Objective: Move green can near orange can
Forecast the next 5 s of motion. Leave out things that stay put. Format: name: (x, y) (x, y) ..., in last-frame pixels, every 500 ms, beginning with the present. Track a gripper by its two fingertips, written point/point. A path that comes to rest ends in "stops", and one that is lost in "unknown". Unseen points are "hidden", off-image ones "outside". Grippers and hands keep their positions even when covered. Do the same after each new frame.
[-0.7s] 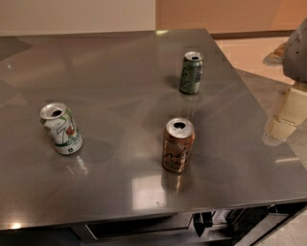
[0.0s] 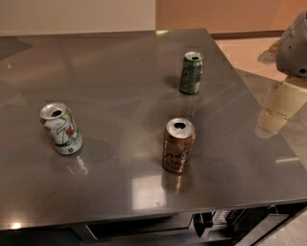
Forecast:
green can: (191, 73) (191, 73) (191, 73) (191, 73) (191, 73) (191, 73) (191, 73) (192, 71) (193, 72) (194, 76) (198, 83)
robot gripper: (263, 133)/(260, 59) (241, 119)/(245, 55) (223, 108)/(234, 52) (210, 99)/(226, 50) (201, 94)/(219, 50) (193, 84)/(212, 49) (188, 79)/(206, 49) (187, 74)/(199, 54) (189, 74)/(196, 60) (193, 79)/(196, 63) (199, 86)/(198, 68)

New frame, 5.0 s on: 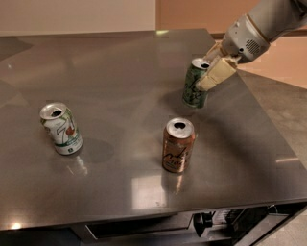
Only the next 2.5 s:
green can: (198, 83) (202, 97) (206, 112) (206, 117) (205, 123) (205, 126)
robot gripper: (199, 86)/(198, 68) (206, 102)/(201, 80) (213, 117)/(204, 91) (213, 123)/(202, 97) (214, 129)/(201, 103) (214, 133)/(200, 107)

